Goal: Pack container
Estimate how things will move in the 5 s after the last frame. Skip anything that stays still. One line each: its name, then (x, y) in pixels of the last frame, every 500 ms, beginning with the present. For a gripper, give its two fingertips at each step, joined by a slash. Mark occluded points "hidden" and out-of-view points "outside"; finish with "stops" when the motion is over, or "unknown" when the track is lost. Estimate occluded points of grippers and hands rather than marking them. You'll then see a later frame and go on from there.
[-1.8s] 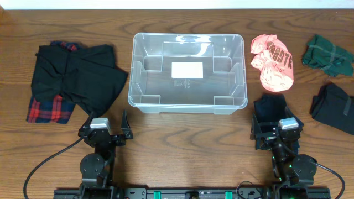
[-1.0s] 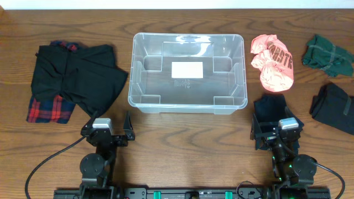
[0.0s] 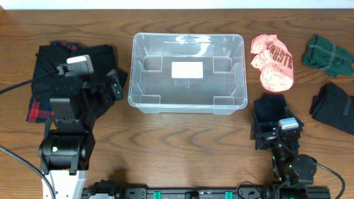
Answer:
large black garment: (79, 77) (79, 77) (79, 77) (79, 76) (80, 73) (79, 69) (78, 66) (100, 54) (147, 53) (173, 52) (183, 53)
robot's left gripper: (83, 75)/(116, 71) (81, 90)/(106, 76) (67, 111)/(77, 86) (70, 111)/(80, 88) (77, 97)/(84, 79) (85, 82)/(86, 81) (72, 62)/(72, 62) (104, 53)/(104, 52) (165, 50)/(165, 50) (183, 51)/(184, 50) (192, 53)/(194, 51)

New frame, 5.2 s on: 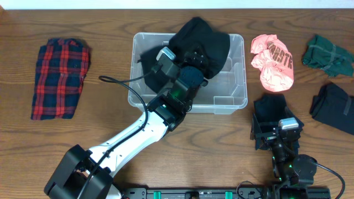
large black garment: (187, 55) (191, 57) (190, 71) (190, 79) stops
robot's left gripper: (187, 58)/(199, 43) (190, 59)/(206, 42) (190, 76)/(208, 61) (194, 76)/(210, 59) (193, 69)/(208, 51) (184, 65)/(202, 58) (180, 81)/(191, 84) (176, 65)/(181, 66) (184, 84)/(188, 85) (192, 92)/(196, 93) (198, 92)/(200, 92)

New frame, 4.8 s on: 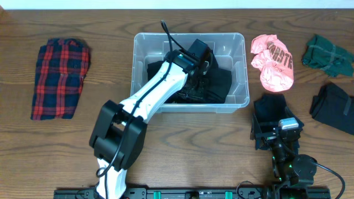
red and navy plaid shirt: (59, 79) (59, 79) (59, 79) (59, 79) (59, 79) (59, 79) (59, 78) (60, 72) (62, 65) (100, 50) (155, 51)
robot's left gripper: (197, 94)/(200, 94) (193, 80)/(194, 80) (118, 57)/(148, 55) (65, 68)/(95, 64) (67, 70)/(93, 74) (58, 71)/(83, 76) (62, 75)/(86, 80) (68, 83)/(70, 84) (59, 73)/(60, 73) (86, 35)/(87, 35) (162, 42)/(163, 43)

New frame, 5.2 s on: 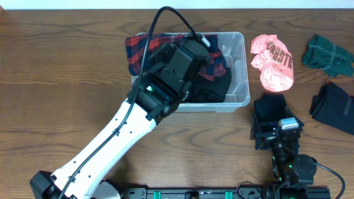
red and navy plaid shirt: (175, 56) (188, 70) (187, 81) stops
robot's left gripper: (173, 45)/(173, 46) (185, 58)/(189, 61) (195, 70)/(204, 78) (208, 88)/(210, 89) (212, 96)/(214, 97) (219, 78)/(221, 79) (214, 86)/(216, 87) (215, 87)/(215, 88) (165, 54)/(185, 60) (103, 65)/(133, 63) (83, 89)/(111, 81)
robot's right gripper: (254, 113)/(284, 108) (254, 113)/(284, 108) (254, 113)/(284, 108) (254, 113)/(284, 108) (254, 113)/(284, 108) (254, 113)/(284, 108) (254, 113)/(284, 108) (254, 113)/(284, 108) (254, 113)/(284, 108) (254, 112)/(285, 108) (266, 100)/(301, 97)

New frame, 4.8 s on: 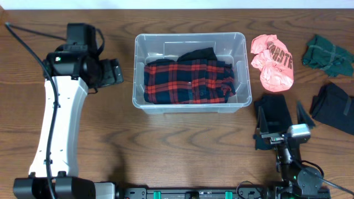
pink printed shirt: (273, 62) (273, 62) (273, 62) (273, 62) (273, 62) (272, 60) (269, 56) (253, 27) (187, 52) (160, 47) (161, 48)
robot's left gripper: (86, 82)/(115, 76) (84, 91)/(112, 83) (76, 91)/(103, 82) (69, 88)/(96, 78) stops
robot's right gripper: (263, 106)/(298, 102) (274, 62)/(311, 58) (280, 42)/(307, 45) (286, 59)/(305, 68) (285, 66)/(297, 76) (278, 64)/(286, 70) (278, 58)/(278, 58) (275, 17)/(275, 17) (198, 50)/(198, 50) (175, 41)/(175, 40) (176, 43)/(180, 35)

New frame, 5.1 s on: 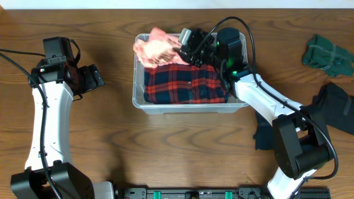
pink printed shirt: (161, 49) (168, 51) stops
dark green garment: (328, 56) (328, 56) (328, 56) (328, 56) (328, 56) (328, 56) (325, 52) (321, 48) (284, 9) (236, 29) (226, 39)
robot's right gripper: (173, 48)/(183, 28) (183, 43)/(200, 18) (274, 32)/(298, 22) (338, 49)/outside (349, 52)/outside (339, 65)/(353, 77) (343, 67)/(343, 67) (337, 47)/(337, 47) (300, 6)/(300, 6) (249, 22)/(249, 22) (235, 34)/(235, 34)

